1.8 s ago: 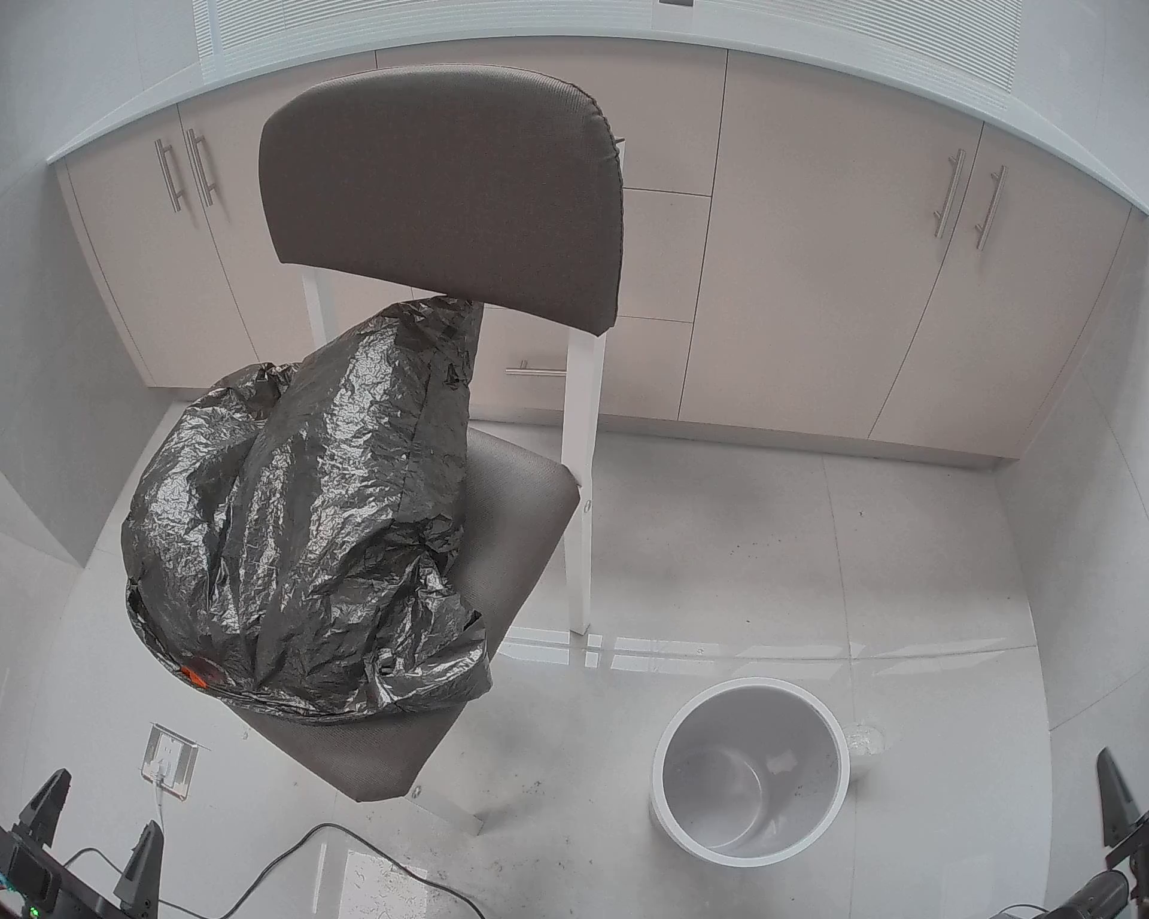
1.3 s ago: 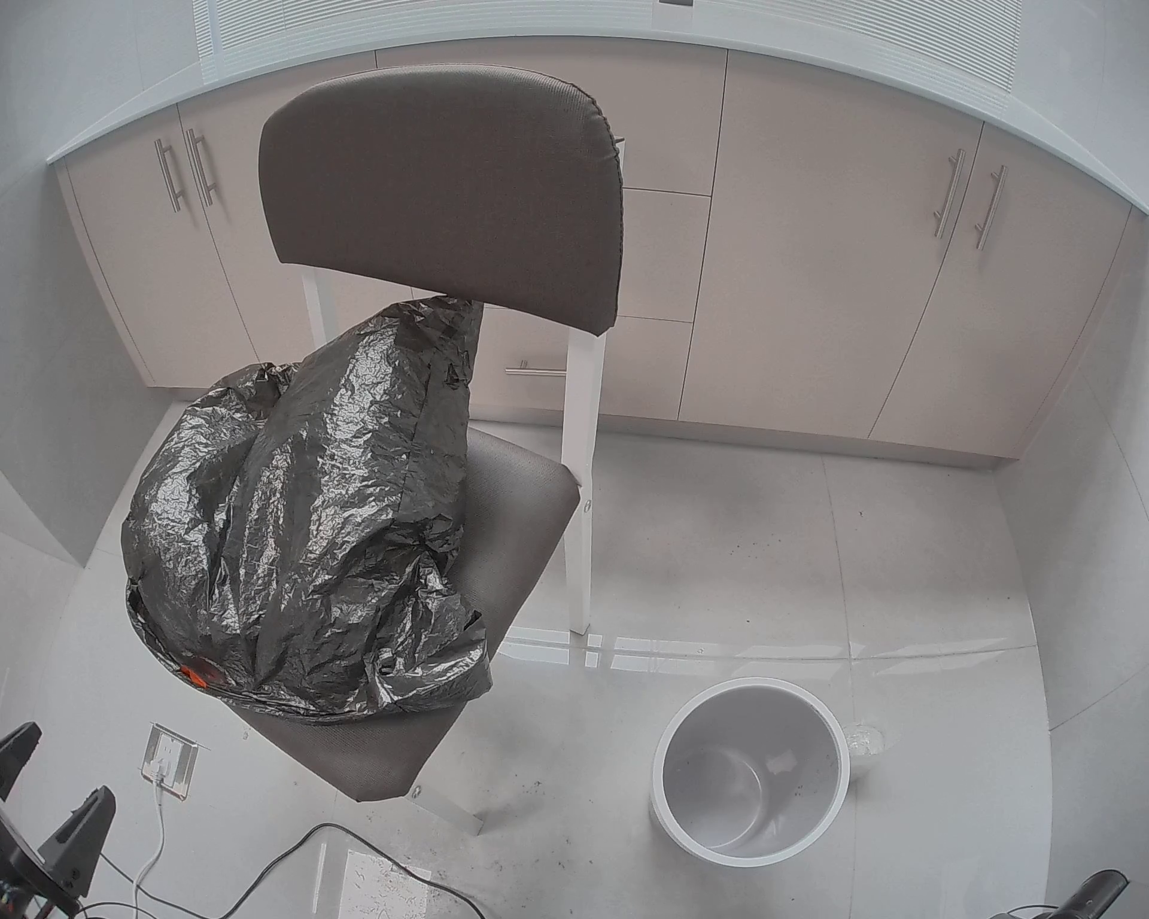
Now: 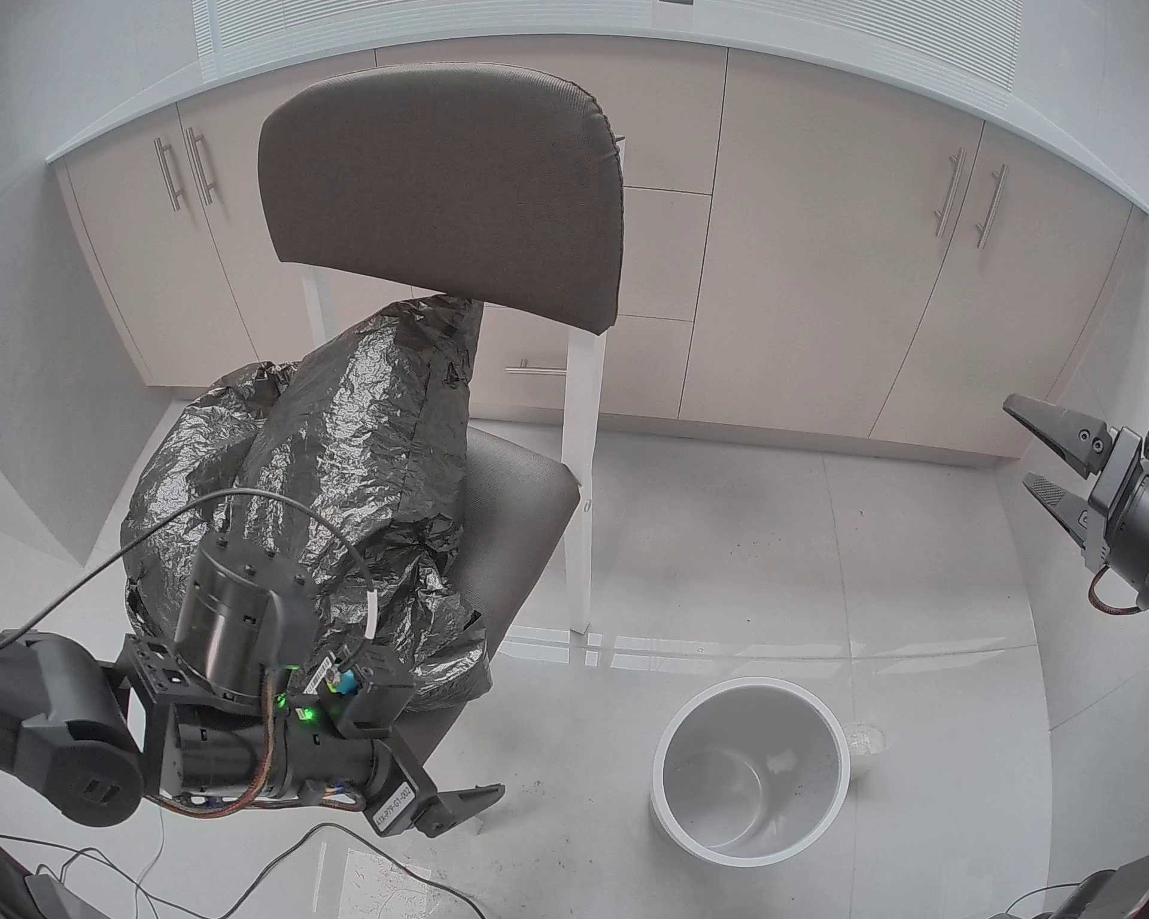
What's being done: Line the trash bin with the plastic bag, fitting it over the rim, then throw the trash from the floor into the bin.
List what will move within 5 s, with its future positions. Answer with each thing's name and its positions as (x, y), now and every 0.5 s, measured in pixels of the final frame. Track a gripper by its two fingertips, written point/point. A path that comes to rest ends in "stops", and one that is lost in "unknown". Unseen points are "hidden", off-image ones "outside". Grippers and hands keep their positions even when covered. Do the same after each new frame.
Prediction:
black plastic bag: (312, 526) (312, 526) (312, 525) (312, 521) (306, 513) (388, 535) (550, 509) (608, 494) (637, 485) stops
robot's left gripper: (421, 687)/(497, 789) (413, 666)/(485, 758) (421, 656)/(494, 747) (454, 678)/(464, 689) (446, 650)/(450, 654) (536, 548)/(541, 547) (761, 279)/(769, 274) (837, 197)/(844, 192) (848, 191)/(856, 185) (865, 176)/(872, 170) (869, 165)/(877, 159)
robot's right gripper: (1012, 398)/(1030, 471) (1010, 400)/(1029, 473) (1012, 398)/(1031, 471) (1015, 397)/(1033, 471) (1017, 397)/(1034, 470) (1005, 407)/(1023, 475) (900, 440)/(941, 483) (799, 617)/(859, 619) (771, 619)/(835, 625) (721, 608)/(789, 614) (662, 631)/(735, 630)

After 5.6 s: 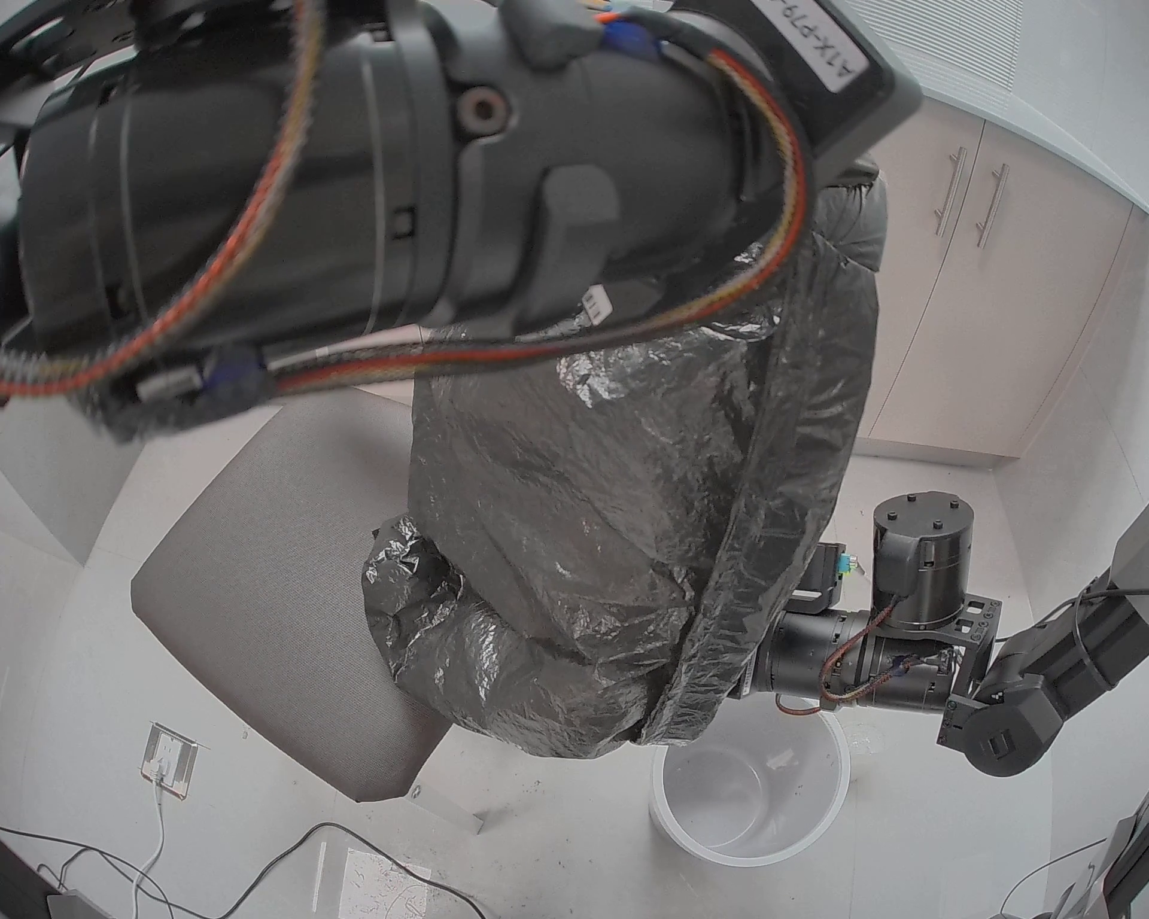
black plastic bag: (630, 488) (637, 480) (695, 527) (773, 619) (789, 663) (787, 711) (802, 725) (799, 736) (812, 755) (788, 746) (755, 728)
robot's left gripper: (857, 165)/(866, 158) (854, 159)/(863, 152) (781, 311)/(789, 306) (651, 474)/(657, 471) (657, 561)/(662, 559) (694, 619)/(699, 617) (713, 655)/(718, 652) (724, 675)/(728, 672) (743, 695)/(748, 692) (735, 714)/(740, 712) (660, 682)/(664, 680)
robot's right gripper: (617, 627)/(686, 618) (633, 629)/(671, 623) (746, 612)/(749, 612) (879, 680)/(882, 680) (904, 655)/(905, 655) (866, 697)/(868, 697) (885, 683)/(887, 684) (876, 685)/(878, 686) (896, 718)/(898, 719) (896, 742)/(898, 742) (837, 689)/(840, 690)

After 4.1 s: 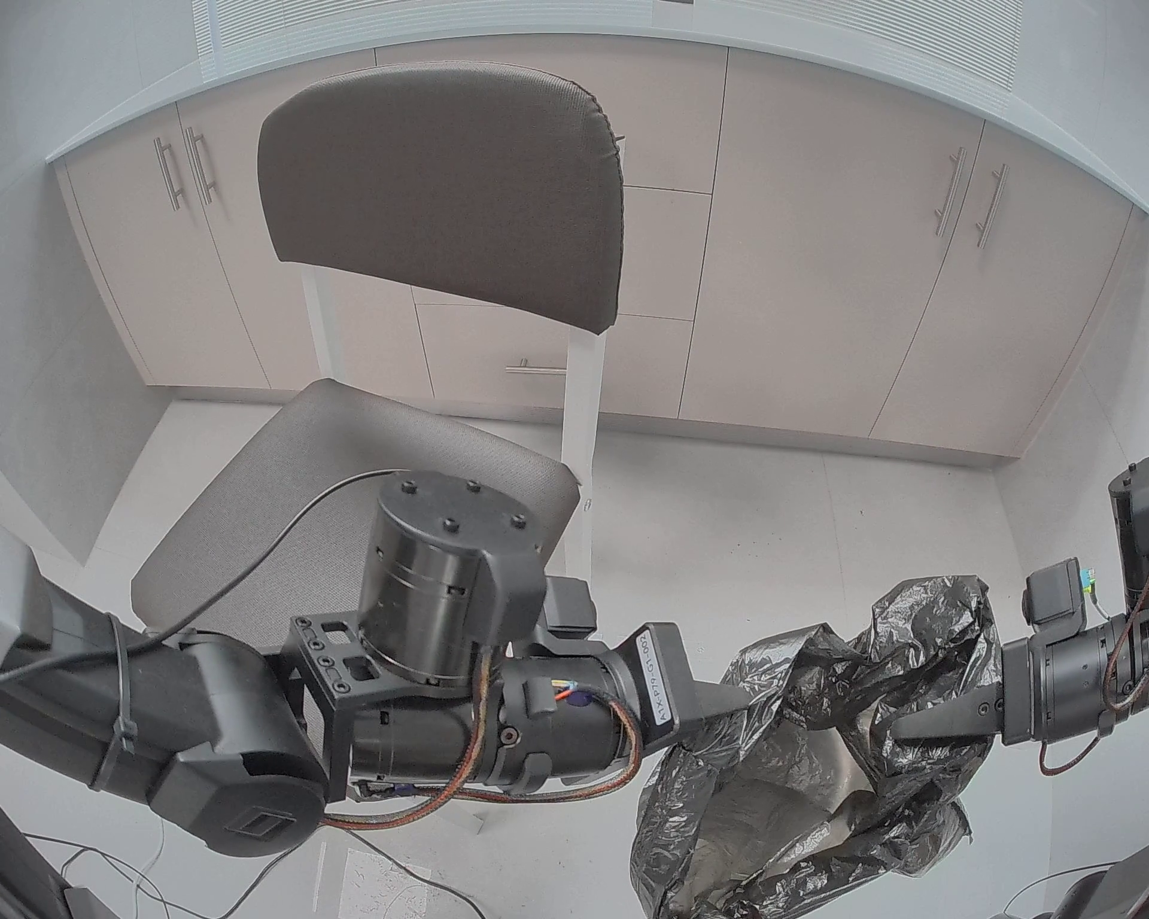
black plastic bag: (815, 759) (782, 742) (748, 725) (713, 701) (685, 681) (693, 680) (708, 673) (709, 692) (721, 700) (741, 701) (753, 705)
robot's left gripper: (741, 699)/(745, 696) (728, 712)/(733, 710) (645, 672)/(649, 670) (585, 637)/(589, 635) (546, 598)/(549, 596) (567, 600)/(571, 599) (561, 588)/(564, 586) (563, 601)/(566, 600) (625, 663)/(629, 663) (639, 639)/(643, 638) (648, 655)/(652, 654)
robot's right gripper: (897, 723)/(899, 723) (890, 740)/(893, 740) (821, 681)/(824, 682) (760, 656)/(763, 656) (729, 637)/(731, 638) (756, 625)/(758, 625) (780, 605)/(782, 604) (775, 659)/(778, 658) (791, 679)/(794, 679) (796, 633)/(799, 632) (807, 640)/(810, 640)

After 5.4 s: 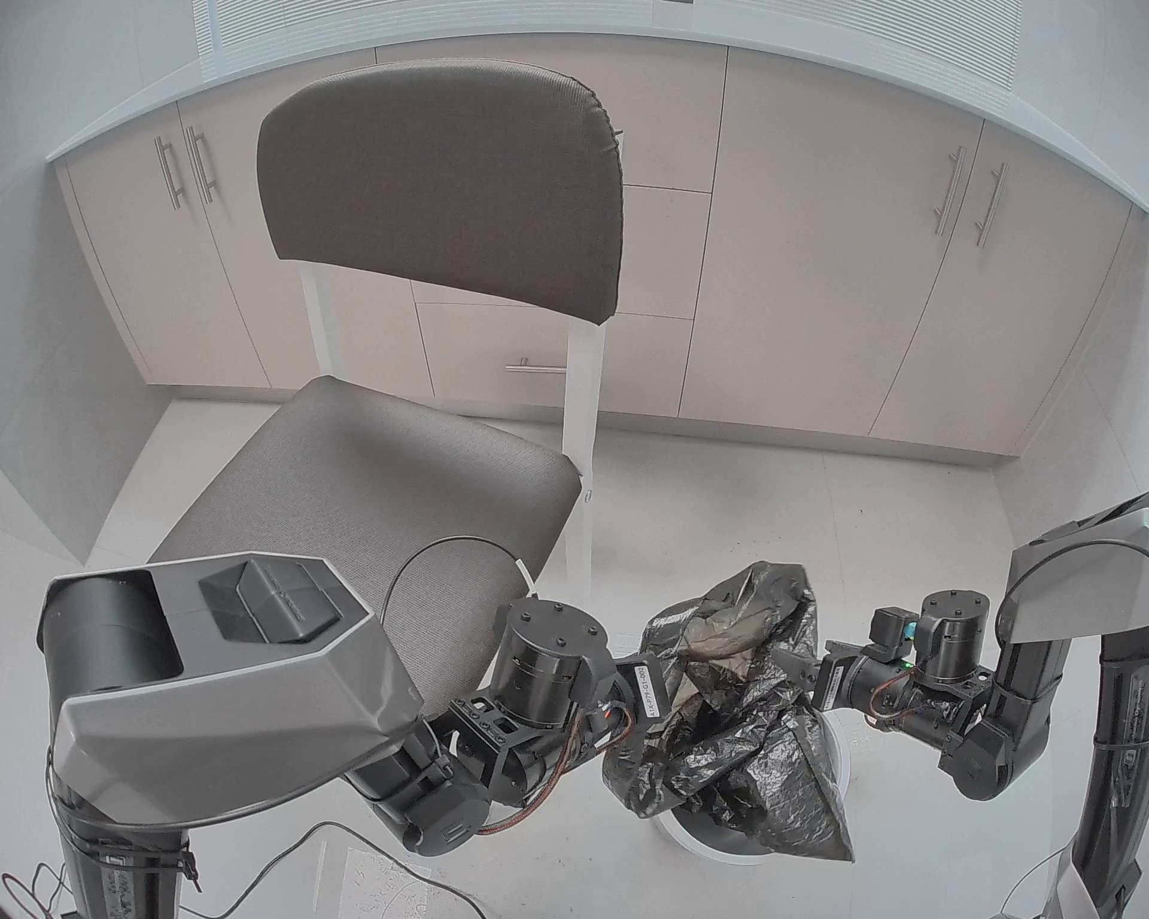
robot's right gripper: (779, 648)/(828, 642) (783, 753)/(848, 730) (818, 780)/(821, 779) (809, 794)/(811, 793) (811, 758)/(814, 756) (782, 726)/(785, 726) (766, 711)/(769, 710) (808, 774)/(811, 773) (831, 797)/(834, 796) (821, 815)/(824, 814) (791, 748)/(794, 747)

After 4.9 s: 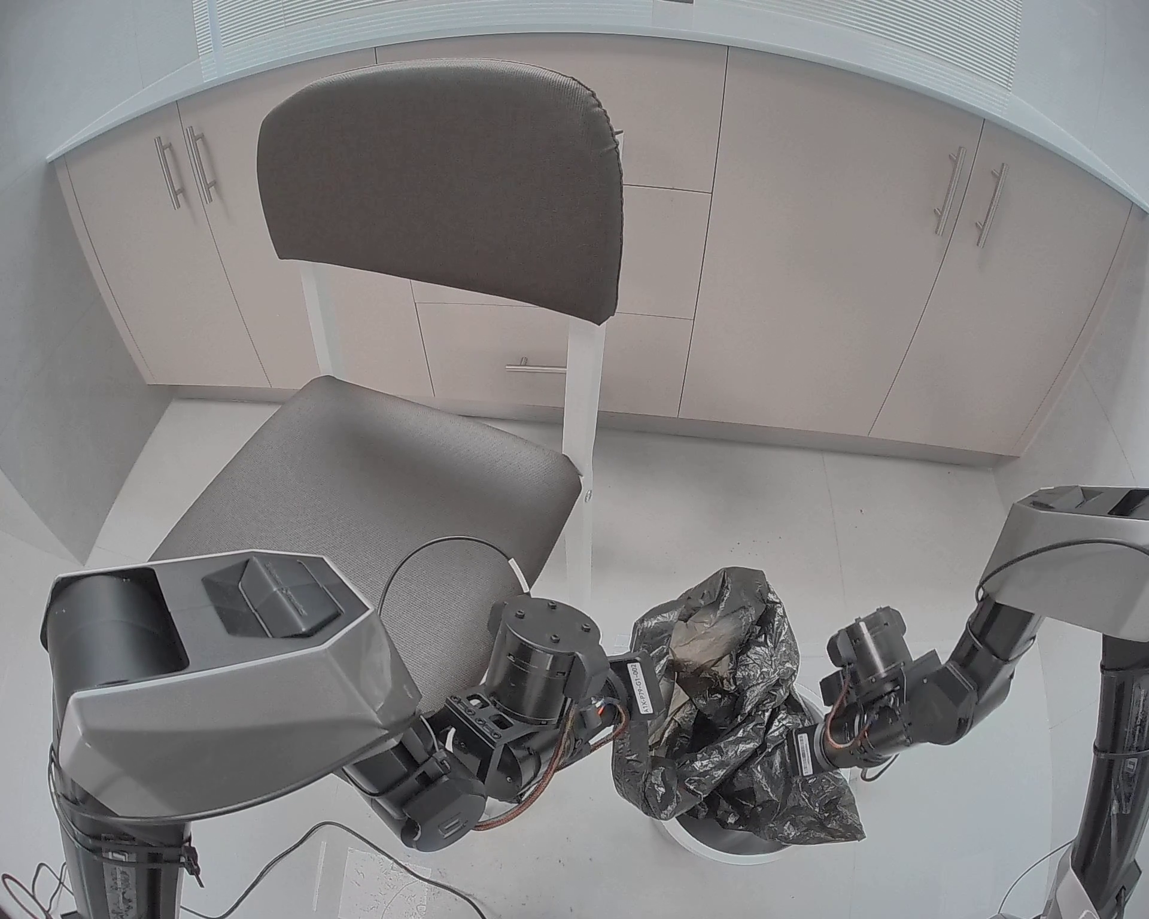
black plastic bag: (727, 713) (725, 713) (725, 713) (725, 713) (725, 713) (725, 713) (725, 713) (727, 722) (742, 743) (758, 766) (767, 787)
robot's left gripper: (641, 656)/(645, 655) (637, 656)/(641, 655) (633, 655)/(638, 655) (633, 656)/(638, 655) (633, 655)/(637, 654) (633, 655)/(637, 654) (633, 655)/(637, 654) (633, 655)/(637, 655) (647, 674)/(651, 673) (672, 719)/(676, 719) (668, 769)/(672, 769)
robot's right gripper: (795, 758)/(798, 758) (789, 706)/(792, 705) (791, 693)/(794, 692) (793, 673)/(796, 672) (792, 670)/(814, 665) (752, 667)/(819, 653) (736, 665)/(799, 652) (775, 674)/(779, 673) (823, 745)/(827, 744) (845, 800)/(848, 799) (862, 836)/(865, 835)

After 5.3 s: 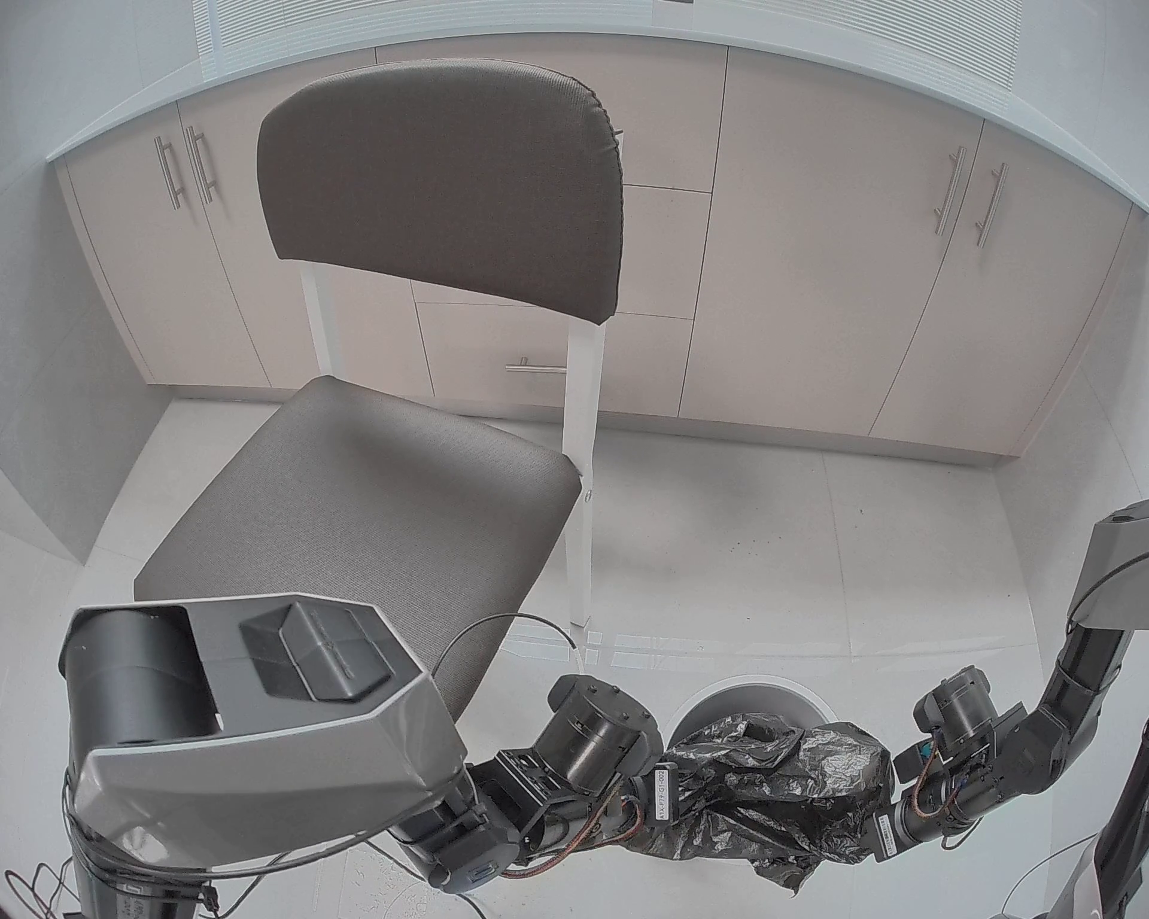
black plastic bag: (765, 793) (768, 796) (767, 799) (760, 812) (754, 819) (753, 814) stops
robot's left gripper: (658, 778)/(662, 778) (672, 771)/(677, 770) (674, 795)/(679, 794) (661, 794)/(665, 794) (623, 811)/(627, 811) (643, 769)/(647, 769) (644, 787)/(649, 787) stops
robot's right gripper: (865, 841)/(868, 840) (881, 851)/(884, 850) (876, 848)/(879, 846) (891, 854)/(894, 853) (908, 832)/(912, 830) (900, 806)/(904, 804) (899, 819)/(905, 816) (880, 853)/(944, 806) (854, 868)/(917, 810) (736, 813)/(801, 774) (738, 856)/(803, 815)

